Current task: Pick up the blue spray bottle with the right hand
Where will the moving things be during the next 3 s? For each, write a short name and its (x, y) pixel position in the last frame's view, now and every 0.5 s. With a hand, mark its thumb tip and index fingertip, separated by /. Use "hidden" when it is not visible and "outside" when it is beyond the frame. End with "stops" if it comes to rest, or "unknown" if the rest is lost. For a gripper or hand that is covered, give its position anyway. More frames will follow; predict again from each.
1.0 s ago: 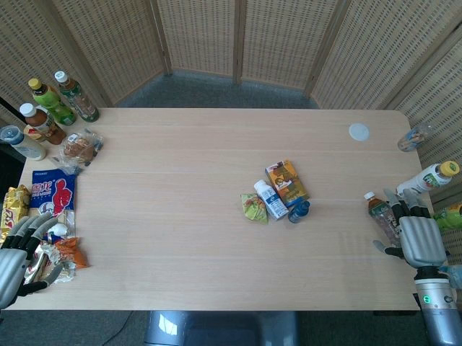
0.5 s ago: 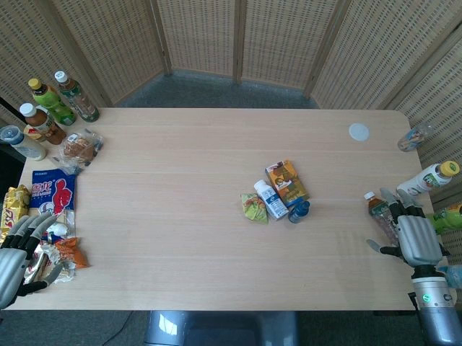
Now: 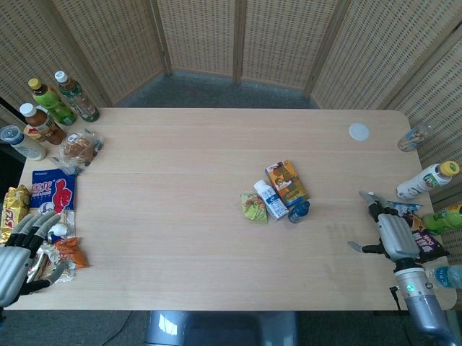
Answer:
blue spray bottle: (299, 212) (299, 212) (299, 212) (300, 212) (301, 208) (297, 191) (293, 172)
left hand: (66, 262)/(61, 216) (61, 263)/(56, 217) (56, 265)/(50, 218) (50, 268)/(42, 220) (48, 270)/(41, 221) (50, 272)/(42, 224) (47, 275)/(38, 228)
right hand: (348, 242)/(359, 191) (322, 231)/(332, 185) (301, 225)/(311, 183) (291, 219)/(300, 185) (288, 211)/(297, 197) (282, 195)/(292, 180) (275, 177)/(287, 159)

